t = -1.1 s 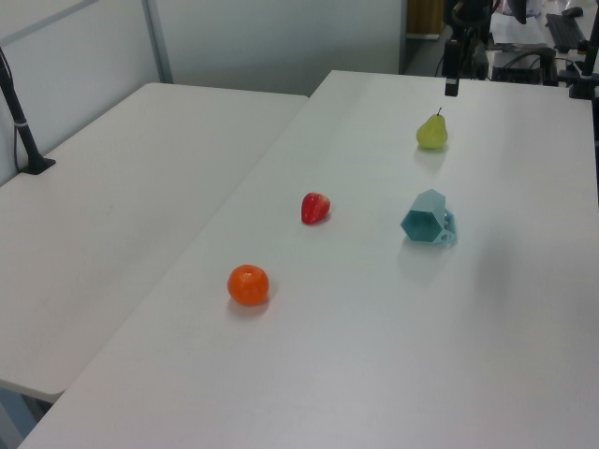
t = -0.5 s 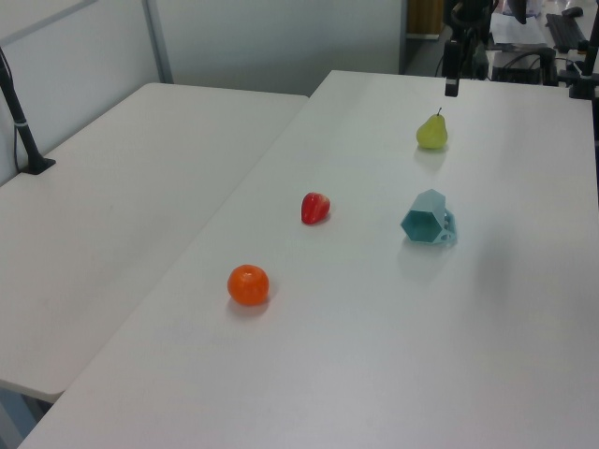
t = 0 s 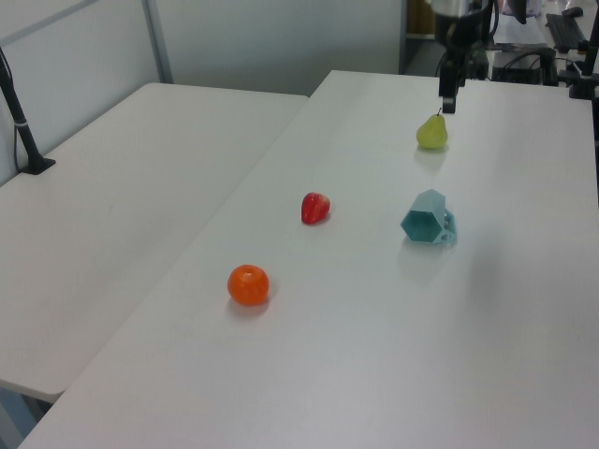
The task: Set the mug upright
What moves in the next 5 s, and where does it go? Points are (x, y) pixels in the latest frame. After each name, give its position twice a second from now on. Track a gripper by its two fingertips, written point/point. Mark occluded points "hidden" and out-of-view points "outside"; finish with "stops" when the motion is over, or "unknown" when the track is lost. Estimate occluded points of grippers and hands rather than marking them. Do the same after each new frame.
light blue hexagonal mug: (429, 219) (429, 219) (429, 219) (429, 219) (428, 215) (426, 196) (412, 198) (383, 220) (381, 233) stops
gripper: (460, 88)/(449, 113) (442, 136)/(432, 175) (435, 176)/(426, 218) (436, 183)/(429, 224) (436, 192)/(432, 213) (435, 185)/(434, 189) (423, 185)/(421, 189) (382, 215)/(382, 218) (381, 217)/(381, 227) (403, 149)/(399, 172) (455, 72)/(446, 91)

